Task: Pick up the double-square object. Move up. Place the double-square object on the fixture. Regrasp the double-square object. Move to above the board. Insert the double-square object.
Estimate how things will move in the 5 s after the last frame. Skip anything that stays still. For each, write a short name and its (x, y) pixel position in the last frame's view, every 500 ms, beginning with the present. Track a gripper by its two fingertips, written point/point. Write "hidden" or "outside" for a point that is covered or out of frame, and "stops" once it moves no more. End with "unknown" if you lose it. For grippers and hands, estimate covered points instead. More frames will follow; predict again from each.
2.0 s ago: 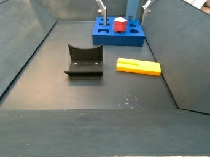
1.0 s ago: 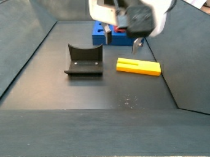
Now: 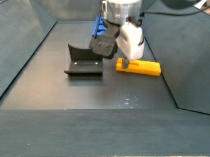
yellow double-square peg: (138, 67) (138, 67) (138, 67) (138, 67) (138, 66) (137, 66) (136, 64) (139, 53) (141, 41) (144, 27) (138, 22)
gripper: (115, 54)/(124, 67) (120, 55)/(127, 69) (121, 54)/(126, 67) (126, 60)/(131, 75) (127, 64)/(129, 71) (126, 64)/(128, 70) (125, 62)/(127, 68) (127, 51)/(129, 57) (128, 40)/(131, 46) (130, 24)/(134, 29) (123, 24)/(129, 29)

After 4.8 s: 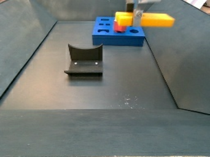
yellow double-square peg: (145, 19) (127, 27) (111, 29) (94, 24) (85, 16) (84, 19) (84, 29) (84, 45) (84, 49) stops
gripper: (130, 19)/(134, 24) (114, 27)/(120, 32) (100, 31)/(109, 35) (86, 30)/(97, 33) (76, 21)/(89, 23) (76, 20)/(90, 20) (78, 38)/(91, 37) (79, 57)/(90, 57) (72, 60)/(95, 59) (68, 43)/(94, 42) (65, 24)/(93, 23)

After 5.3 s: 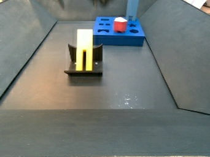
yellow double-square peg: (85, 49) (85, 49) (85, 49) (85, 49) (85, 49) (85, 49) (85, 49) (85, 49) (85, 49) (78, 37) (70, 21)
gripper: (64, 6)/(92, 4) outside outside outside outside outside outside (71, 16)/(97, 14) (73, 32)/(97, 31) (78, 35)/(89, 35) (67, 12)/(78, 13)

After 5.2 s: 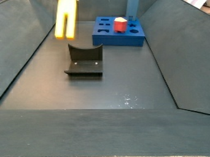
yellow double-square peg: (66, 14) (57, 0) (54, 0) hidden hidden hidden hidden (106, 0) (105, 2) (105, 6) (104, 7)
gripper: (63, 2)/(75, 3) outside outside outside outside outside outside outside outside outside outside

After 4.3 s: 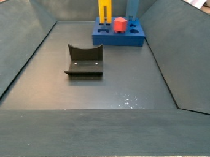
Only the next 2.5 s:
yellow double-square peg: (105, 5) (105, 7) (104, 8) (105, 11) (108, 16) (109, 17)
blue shape-hole board: (118, 31) (118, 31) (118, 31) (120, 32) (122, 32) (123, 32)
gripper: outside outside outside outside (104, 9)/(112, 9) (104, 10)/(112, 10)

